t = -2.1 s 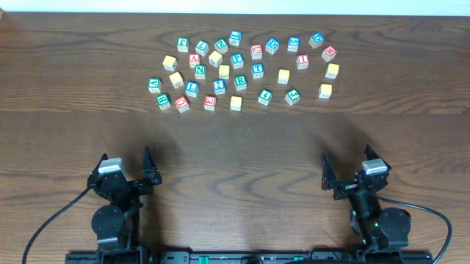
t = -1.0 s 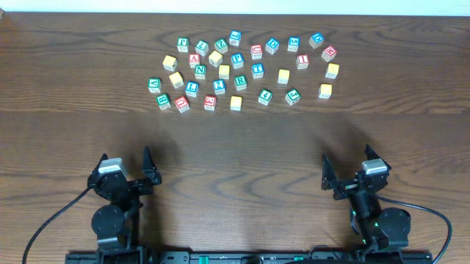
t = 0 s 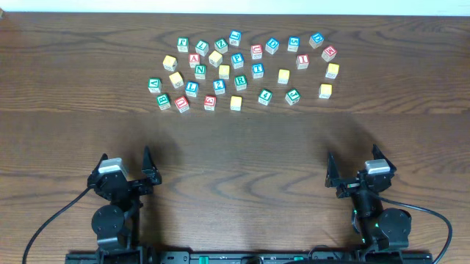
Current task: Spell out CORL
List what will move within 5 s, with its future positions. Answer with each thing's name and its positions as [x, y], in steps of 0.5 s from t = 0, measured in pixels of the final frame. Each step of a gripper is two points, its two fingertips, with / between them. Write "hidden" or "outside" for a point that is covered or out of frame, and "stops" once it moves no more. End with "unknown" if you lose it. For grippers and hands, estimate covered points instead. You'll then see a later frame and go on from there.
robot's left gripper: [106, 154]/[146, 148] [106, 154]/[145, 148] [94, 128]/[137, 122] [91, 86]/[135, 84] [97, 62]/[138, 60] [99, 66]/[140, 65] stops
robot's right gripper: [330, 152]/[370, 145] [330, 150]/[371, 143] [334, 115]/[378, 106] [324, 74]/[365, 60] [309, 45]/[342, 34] [303, 46]/[335, 36] [272, 42]/[299, 39] [242, 61]/[264, 57] [238, 81]/[257, 79] [229, 100]/[246, 99] [232, 103]/[242, 102]

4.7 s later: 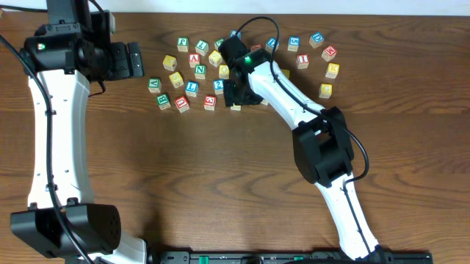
yellow letter block: [236, 103] [240, 108] [238, 114] [225, 125] [224, 129] stops
robot's right gripper: [230, 102]/[246, 102] [234, 105]/[241, 104] [239, 122]/[246, 121] [221, 125]/[227, 126] [220, 130]/[226, 130] [216, 133]/[230, 134] [216, 91]/[234, 91] [268, 43]/[287, 45] [276, 63]/[295, 65] [275, 69]/[290, 70] [279, 68]/[291, 69]

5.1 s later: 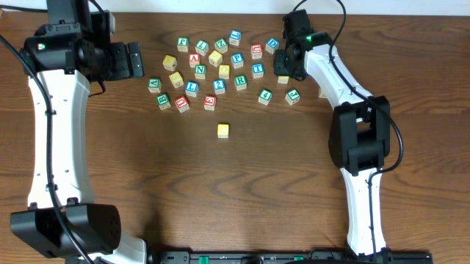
yellow letter block: [283, 76] [286, 77] [286, 75] [254, 98] [239, 125] [238, 131] [239, 135] stops
robot's right gripper: [280, 68]/[290, 69] [283, 74]/[291, 75] [282, 71]/[290, 72] [248, 98]/[256, 96] [234, 127]/[241, 126] [232, 128]/[242, 127] [231, 129]/[243, 128] [230, 123]/[244, 119] [234, 139]/[247, 131] stops

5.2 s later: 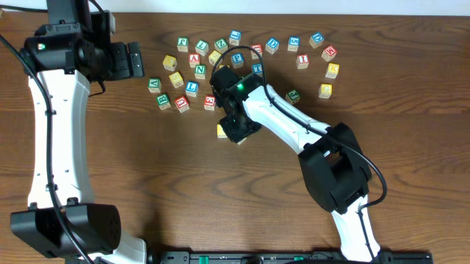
robot's right gripper: [235, 138]/[245, 132] [238, 142]/[245, 138] [238, 136]/[247, 134] [234, 134]/[242, 133] [232, 133]/[243, 133] [229, 133]/[246, 132] [227, 121]/[247, 120] [230, 118]/[250, 117] [238, 106]/[258, 106] [255, 91]/[275, 92] [275, 84]/[295, 86]

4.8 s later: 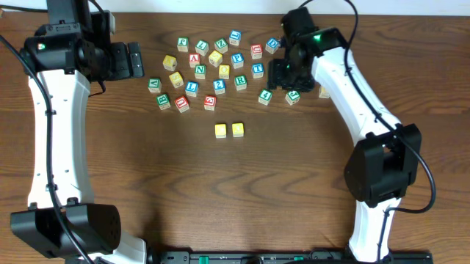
robot's right gripper: [269, 85]/[289, 87] [278, 83]/[298, 86] [276, 76]/[295, 78] [276, 43]/[297, 44] [275, 47]/[296, 48] [271, 49]/[293, 49] [265, 51]/[287, 51] [264, 50]/[285, 50] [264, 47]/[285, 47] [274, 48]/[295, 49] [276, 48]/[297, 50]

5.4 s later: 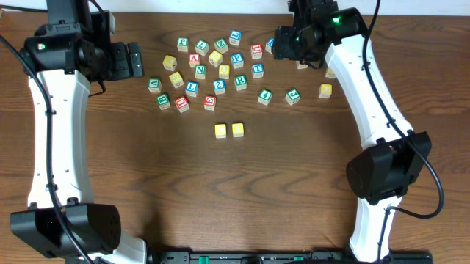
robot's left gripper: [99, 67]/[140, 65] [99, 67]/[140, 65] [99, 67]/[140, 65] [99, 67]/[140, 65] [99, 67]/[140, 65] [99, 67]/[140, 65] [99, 67]/[140, 65] [99, 67]/[140, 65] [99, 67]/[140, 65] [101, 63]/[142, 61] [144, 64]/[174, 64]
robot's right gripper: [273, 49]/[294, 51] [273, 51]/[294, 53] [269, 53]/[291, 54] [268, 53]/[289, 54] [268, 53]/[289, 54] [263, 55]/[285, 56] [262, 56]/[283, 57] [262, 56]/[283, 57] [262, 56]/[283, 57] [261, 53]/[282, 53] [267, 53]/[289, 53]

